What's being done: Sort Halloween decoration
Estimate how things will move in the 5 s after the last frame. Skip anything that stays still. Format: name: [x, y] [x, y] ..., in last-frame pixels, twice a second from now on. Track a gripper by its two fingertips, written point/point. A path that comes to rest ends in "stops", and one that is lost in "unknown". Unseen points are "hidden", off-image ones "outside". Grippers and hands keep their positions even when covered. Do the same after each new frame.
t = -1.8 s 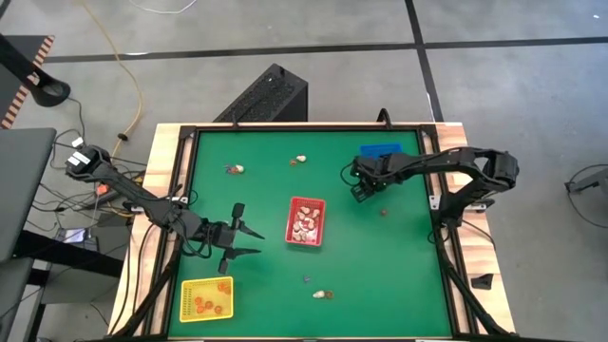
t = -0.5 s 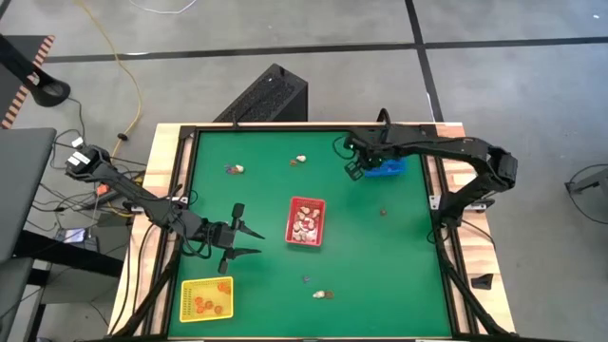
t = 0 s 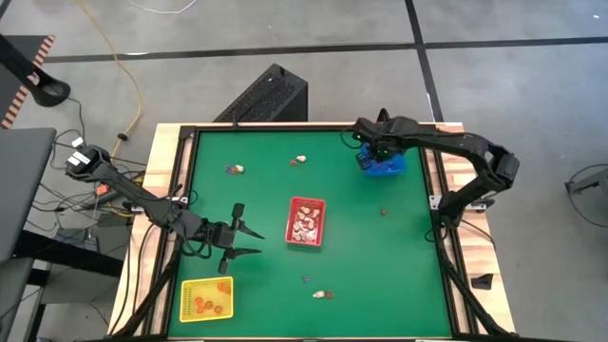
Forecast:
white miniature skull: [301, 158] [301, 158] [301, 158] hidden hidden hidden hidden hidden hidden [308, 227] [308, 227]
robot's left gripper: [264, 240]/[261, 251] [264, 240]/[261, 251] [264, 240]/[261, 251] [264, 239]/[262, 250] [264, 238]/[262, 249] [264, 238]/[262, 249] [264, 238]/[262, 249] [265, 236]/[262, 247] [265, 236]/[262, 247] [264, 239]/[262, 251] [253, 195]/[257, 204]
robot's right gripper: [380, 156]/[382, 155] [371, 156]/[379, 152] [311, 158]/[318, 153] [298, 160]/[306, 152] [300, 162]/[308, 154] [303, 160]/[308, 155] [306, 161]/[309, 157] [301, 191]/[302, 187] [310, 215]/[311, 211] [337, 242]/[338, 238] [345, 223]/[345, 219]

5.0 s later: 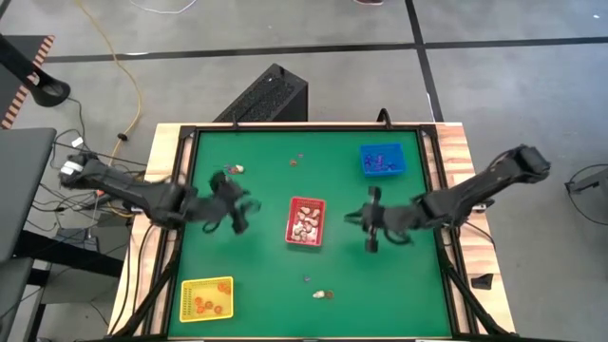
purple spider ring: [231, 170] hidden hidden hidden hidden hidden hidden hidden hidden [379, 163] [379, 163]
robot's left gripper: [253, 195]/[257, 204] [226, 164]/[234, 168] [225, 164]/[233, 167] [226, 163]/[234, 166] [230, 164]/[233, 165] [240, 163]/[241, 164] [306, 162]/[307, 162] [368, 157]/[368, 157] [372, 159]/[372, 160] [350, 153]/[354, 159] [287, 169]/[289, 177]
robot's right gripper: [345, 223]/[345, 219] [355, 203]/[356, 200] [354, 204]/[354, 200] [354, 204]/[354, 201] [354, 204]/[354, 201] [354, 206]/[354, 202] [354, 206]/[354, 202] [356, 203]/[357, 200] [368, 191]/[369, 187] stops

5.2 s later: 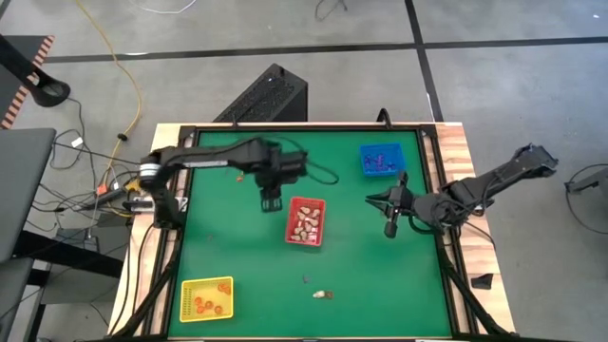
robot's left gripper: [273, 181]/[274, 190] [237, 181]/[242, 187] [238, 172]/[243, 178] [238, 178]/[244, 183] [238, 179]/[243, 183] [238, 182]/[242, 185] [242, 184]/[245, 187] [235, 227]/[237, 231] [229, 293]/[230, 298] [218, 297]/[220, 304] [225, 281]/[225, 290]
robot's right gripper: [366, 200]/[367, 197] [361, 203]/[362, 199] [359, 199]/[359, 195] [358, 202]/[359, 198] [358, 201]/[359, 198] [358, 201]/[359, 198] [358, 201]/[359, 198] [359, 202]/[359, 198] [358, 201]/[359, 197] [357, 190]/[358, 187] [357, 187]/[358, 184]

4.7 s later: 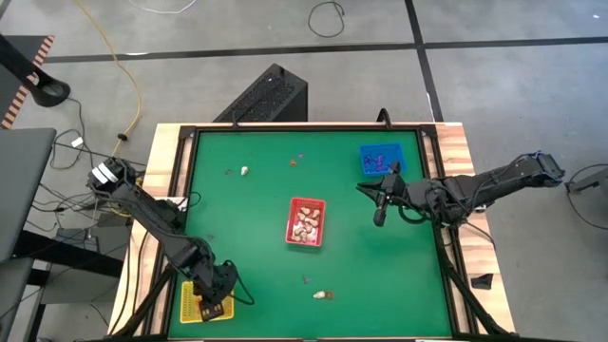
purple spider ring: [211, 237] hidden hidden hidden hidden hidden hidden hidden hidden hidden [373, 164]
robot's left gripper: [212, 300]/[214, 309] [218, 243]/[221, 253] [210, 225]/[211, 234] [209, 235]/[209, 242] [209, 237]/[209, 239] [229, 235]/[229, 235] [316, 198]/[316, 198] [367, 164]/[367, 164] [373, 154]/[374, 157] [350, 138]/[354, 145] [269, 151]/[272, 159]
robot's right gripper: [357, 188]/[358, 185] [357, 187]/[358, 184] [353, 189]/[354, 186] [348, 194]/[349, 191] [348, 194]/[349, 191] [350, 194]/[351, 191] [360, 194]/[361, 191] [369, 186]/[371, 182] [375, 184]/[376, 181] [375, 183]/[376, 179] [369, 198]/[370, 195]

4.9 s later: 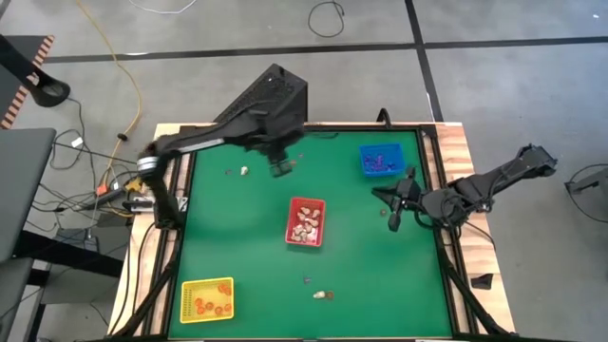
white miniature skull: [318, 294] [318, 294] [318, 294] [318, 294] [318, 294] hidden hidden [298, 229] hidden [303, 232] [303, 232]
robot's left gripper: [278, 143]/[282, 152] [278, 206]/[278, 216] [271, 215]/[271, 225] [269, 219]/[269, 229] [269, 220]/[269, 231] [268, 219]/[267, 229] [268, 219]/[267, 229] [267, 217]/[267, 228] [262, 214]/[262, 224] stops
robot's right gripper: [372, 191]/[373, 188] [349, 251]/[349, 247] [319, 300]/[319, 296] [319, 310]/[318, 303] [322, 304]/[320, 291] [321, 304]/[319, 292] [318, 297]/[317, 291] [307, 267]/[305, 260] [307, 225]/[307, 216] [335, 226]/[335, 216] [368, 218]/[373, 212]

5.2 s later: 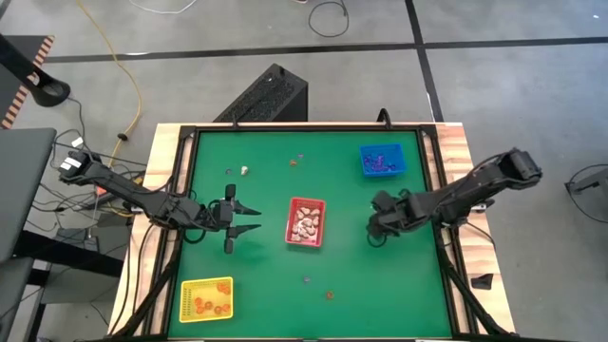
dark orange miniature pumpkin: hidden hidden [384, 212] hidden hidden hidden [313, 261] stops
orange miniature pumpkin: [329, 295] [329, 295] [329, 296] [330, 296] [330, 296] [330, 296] hidden hidden [329, 296] [322, 293] [295, 286]
robot's right gripper: [376, 217]/[383, 210] [379, 216]/[390, 209] [377, 217]/[384, 213] [356, 230]/[361, 225] [286, 270]/[286, 264] [280, 281]/[280, 277] [327, 300]/[327, 288] [328, 304]/[329, 288] [330, 301]/[332, 287] [327, 298]/[327, 292] [298, 287]/[298, 281]

